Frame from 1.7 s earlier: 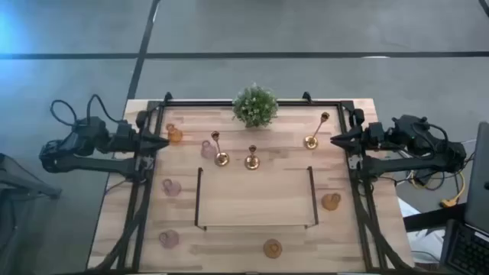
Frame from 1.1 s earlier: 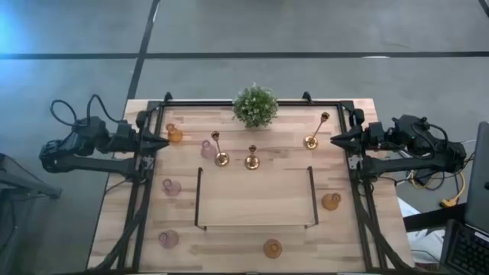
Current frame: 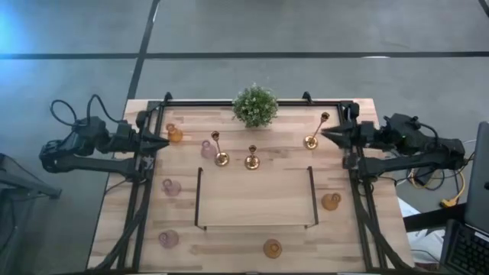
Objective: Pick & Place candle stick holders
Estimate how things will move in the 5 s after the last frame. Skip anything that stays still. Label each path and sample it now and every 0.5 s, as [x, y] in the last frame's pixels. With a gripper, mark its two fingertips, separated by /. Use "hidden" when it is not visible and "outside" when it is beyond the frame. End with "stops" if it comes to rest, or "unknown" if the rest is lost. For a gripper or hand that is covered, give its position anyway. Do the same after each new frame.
robot's right gripper: [318, 131]/[318, 130] [329, 101]/[330, 100] [326, 129]/[330, 126] [325, 138]/[333, 132] [320, 135]/[328, 131] [316, 129]/[325, 126] [316, 124]/[323, 122] [316, 127]/[324, 124] [317, 155]/[321, 150] [331, 178]/[333, 175] [328, 198]/[330, 195]

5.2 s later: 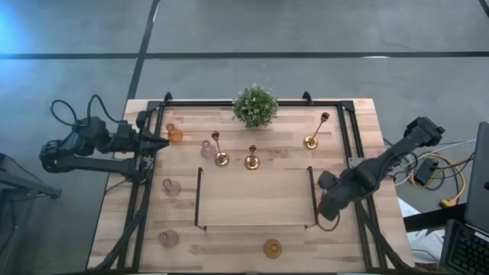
amber glass candle holder: hidden [331, 202] [331, 202] [331, 202] [333, 202] [331, 200] [323, 192] [316, 180] [302, 173] [287, 186] [280, 192]
wooden tray with black handles: [257, 197] [257, 197] [257, 197] [257, 197] [257, 197] [254, 197] [246, 198] [241, 199] stops
robot's right gripper: [327, 202]/[329, 199] [333, 202]/[336, 199] [334, 202]/[337, 199] [336, 203]/[338, 200] [338, 202]/[338, 201] [345, 197]/[346, 197] [327, 185]/[327, 185] [325, 177]/[325, 177] [311, 172]/[311, 172] [295, 182]/[295, 182] [286, 189]/[286, 189]

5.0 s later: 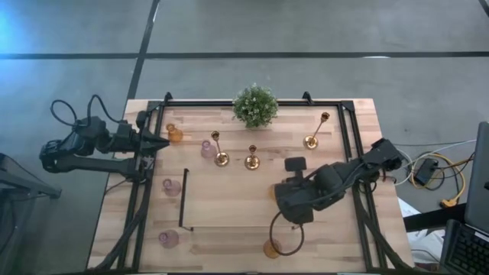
amber glass candle holder: [280, 192] [283, 192] [290, 192] [297, 192] [298, 192] [300, 192] [300, 192] [298, 192] [294, 192] stops
wooden tray with black handles: [241, 199] [241, 199] [246, 198] [250, 198] stops
robot's right gripper: [286, 189]/[286, 189] [289, 190]/[289, 190] [300, 187]/[300, 187] [305, 189]/[305, 189] [308, 189]/[308, 189] [309, 189]/[309, 189] [310, 190]/[310, 190] [309, 188]/[309, 188] [300, 189]/[300, 189] [302, 194]/[302, 193] [301, 198]/[302, 194]

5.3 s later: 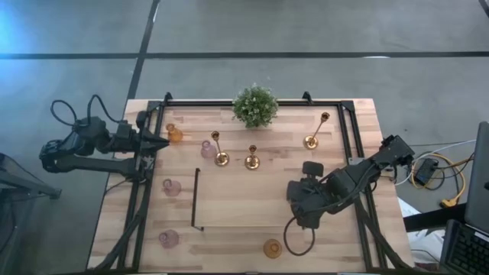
amber glass candle holder: [273, 248] [273, 248] [273, 248] [273, 248] [273, 248] [273, 248] hidden hidden [274, 256] [276, 245] [279, 230]
robot's right gripper: [297, 197]/[298, 191] [294, 196]/[296, 187] [271, 224]/[270, 214] [272, 251]/[272, 244] [274, 262]/[275, 257] [272, 257]/[273, 250] [273, 257]/[274, 251] [275, 253]/[275, 252] [279, 254]/[279, 254] [285, 233]/[285, 233] [286, 224]/[286, 224]

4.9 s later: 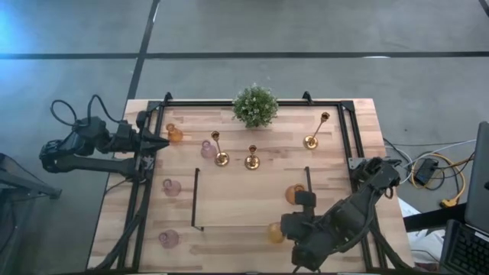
amber glass candle holder: [279, 233] [280, 218] [285, 210] stops
robot's right gripper: [286, 226]/[286, 226] [287, 213]/[287, 213] [290, 207]/[290, 207] [290, 209]/[291, 206] [289, 211]/[290, 204] [288, 213]/[291, 202] [285, 214]/[288, 201] [275, 181]/[277, 172] [282, 140]/[284, 135] [318, 129]/[318, 129] [316, 135]/[316, 135]

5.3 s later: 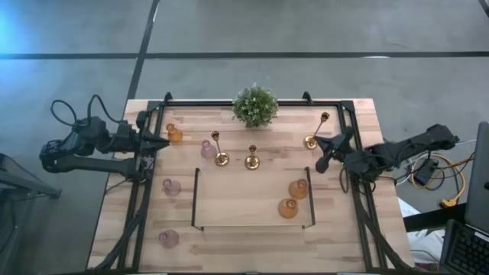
robot's left gripper: [181, 145]/[181, 147] [181, 145]/[181, 147] [181, 145]/[181, 147] [181, 145]/[181, 147] [184, 145]/[184, 147] [192, 129]/[193, 131] [192, 123]/[193, 125] [198, 126]/[198, 127] [201, 137]/[202, 138] [201, 137]/[203, 141] [201, 141]/[204, 146]

